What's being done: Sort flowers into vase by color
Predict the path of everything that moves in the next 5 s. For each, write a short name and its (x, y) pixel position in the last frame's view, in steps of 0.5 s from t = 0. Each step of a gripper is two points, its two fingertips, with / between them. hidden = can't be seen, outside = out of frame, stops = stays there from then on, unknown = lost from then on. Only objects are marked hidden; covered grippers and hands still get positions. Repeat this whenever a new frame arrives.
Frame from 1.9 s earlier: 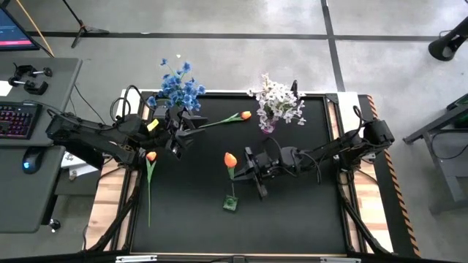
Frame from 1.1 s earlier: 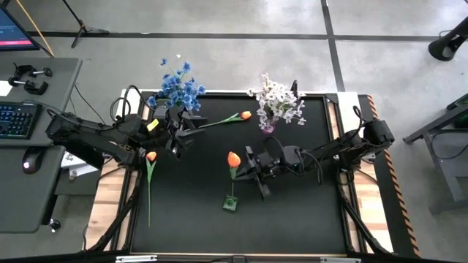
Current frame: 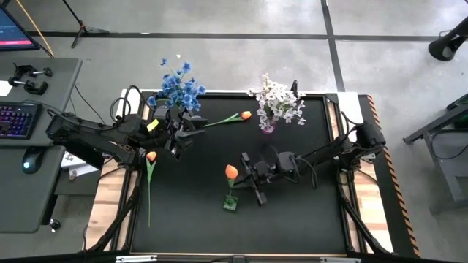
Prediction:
orange tulip: (150, 182) (150, 182) (150, 182) (150, 182) (150, 182) (150, 182) (150, 182) (150, 182) (150, 182) (150, 182) (170, 181)
left gripper: (208, 120)/(205, 131) (208, 120)/(205, 131) (204, 118)/(200, 129) (192, 116)/(189, 127) (188, 115)/(185, 127) (183, 130)/(178, 140) (167, 163)/(155, 170) (158, 177)/(144, 182) (155, 177)/(144, 180) (152, 180)/(148, 181) (171, 180)/(169, 182)
right gripper: (230, 185)/(230, 187) (229, 186)/(230, 188) (228, 183)/(230, 191) (236, 176)/(241, 190) (256, 166)/(259, 180) (274, 161)/(277, 176) (276, 158)/(279, 173) stops

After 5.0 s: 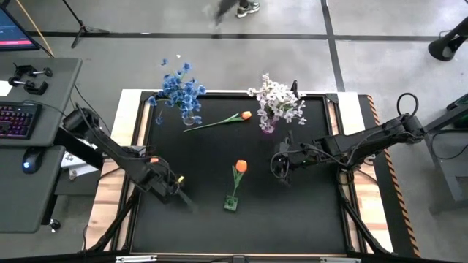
left gripper: (171, 180)/(169, 182) (176, 175)/(174, 178) (185, 167)/(181, 174) (209, 158)/(207, 161) (196, 151)/(192, 157) (185, 159)/(179, 169) (175, 165)/(167, 179) stops
right gripper: (277, 156)/(279, 172) (277, 156)/(279, 172) (276, 156)/(279, 172) (276, 155)/(278, 171) (275, 153)/(276, 169) (275, 149)/(274, 164) (274, 146)/(273, 161) stops

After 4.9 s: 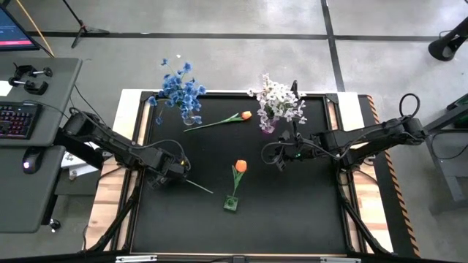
orange tulip: (237, 180) (237, 180) (237, 180) (237, 180) (237, 180) (237, 180) (237, 180) (237, 180) (237, 180) (237, 182) (239, 204)
orange tulip: (176, 176) (176, 176) (176, 176) (176, 176) (177, 175) (198, 176) (209, 159) (219, 171) (222, 187) stops
small green glass vase: (230, 203) (230, 203) (230, 203) (230, 203) (230, 203) (230, 203) (230, 203) (230, 203) (230, 203) (231, 205) (233, 226)
left gripper: (173, 167)/(167, 179) (173, 169)/(168, 178) (172, 170)/(169, 177) (172, 172)/(170, 176) (176, 173)/(174, 174) (198, 177)/(197, 180) (210, 162)/(210, 165) (221, 175)/(221, 178) (222, 186)/(222, 189) (223, 186)/(223, 189) (226, 183)/(226, 186)

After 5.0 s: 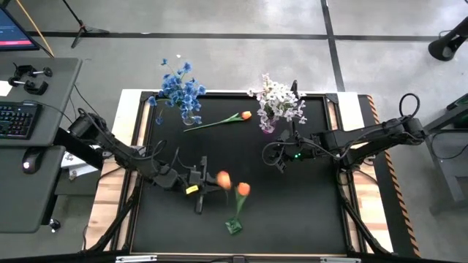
orange tulip: (239, 204) (238, 203) (238, 203) (239, 198) (242, 184) (244, 180) (244, 180) (244, 180) (237, 184) (234, 185) (234, 175)
orange tulip: (225, 187) (215, 177) (204, 169) (201, 173) (198, 180) (202, 179) (207, 174) (211, 173) (216, 176) (210, 181) (206, 183)
small green glass vase: (233, 226) (233, 226) (233, 226) (233, 222) (230, 205) (229, 197) (229, 196) (229, 196) (234, 205) (237, 212) (232, 205)
left gripper: (226, 183)/(226, 186) (218, 180)/(218, 183) (208, 172)/(208, 175) (205, 176)/(205, 179) (201, 182)/(201, 185) (205, 181)/(205, 184) (210, 177)/(210, 179) (214, 175)/(214, 177) (218, 175)/(218, 178) (212, 181)/(211, 183) (208, 183)/(208, 185)
right gripper: (274, 145)/(273, 160) (275, 160)/(276, 173) (258, 231)/(260, 237) (234, 229)/(233, 234) (228, 210)/(227, 214) (242, 213)/(241, 216) (266, 214)/(266, 217) (274, 210)/(274, 213) (273, 209)/(273, 212) (261, 222)/(261, 224) (236, 212)/(236, 215)

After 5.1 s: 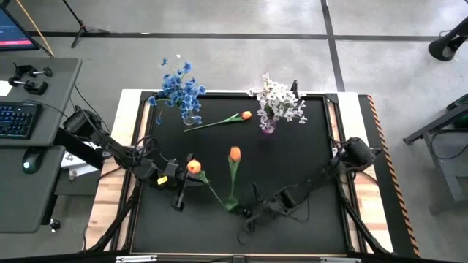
orange tulip: (206, 183) (207, 179) (210, 177) (214, 176) (216, 178) (215, 183) (210, 188) stops
left gripper: (208, 183)/(208, 185) (209, 180)/(209, 182) (213, 179)/(213, 181) (216, 178)/(216, 180) (218, 179)/(218, 182) (218, 181)/(218, 186) (216, 181)/(214, 194) (205, 164)/(204, 180) (186, 129)/(188, 140) (188, 135)/(187, 148) (197, 135)/(196, 150)
right gripper: (230, 209)/(230, 212) (239, 214)/(239, 217) (244, 216)/(244, 219) (249, 218)/(249, 221) (252, 219)/(252, 222) (252, 219)/(252, 222) (252, 220)/(252, 223) (252, 218)/(252, 221) (252, 216)/(252, 218) (271, 170)/(271, 173) (280, 145)/(279, 148)

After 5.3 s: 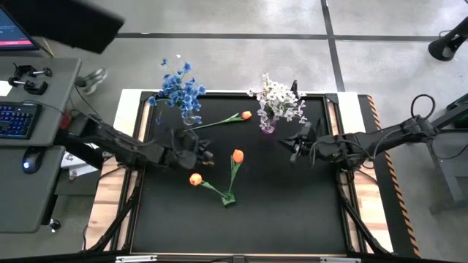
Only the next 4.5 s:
orange tulip: (223, 121) (223, 121) (223, 122) (223, 122) (223, 122) (224, 128) (224, 129) (224, 129) (225, 132) (227, 141)
left gripper: (205, 136)/(203, 150) (212, 133)/(214, 148) (214, 128)/(216, 142) (217, 124)/(219, 137) (219, 119)/(222, 132) (221, 126)/(222, 133) (221, 126)/(221, 134) (220, 126)/(221, 134) (221, 131)/(221, 135) (222, 142)/(223, 145)
right gripper: (278, 140)/(277, 142) (276, 129)/(276, 132) stops

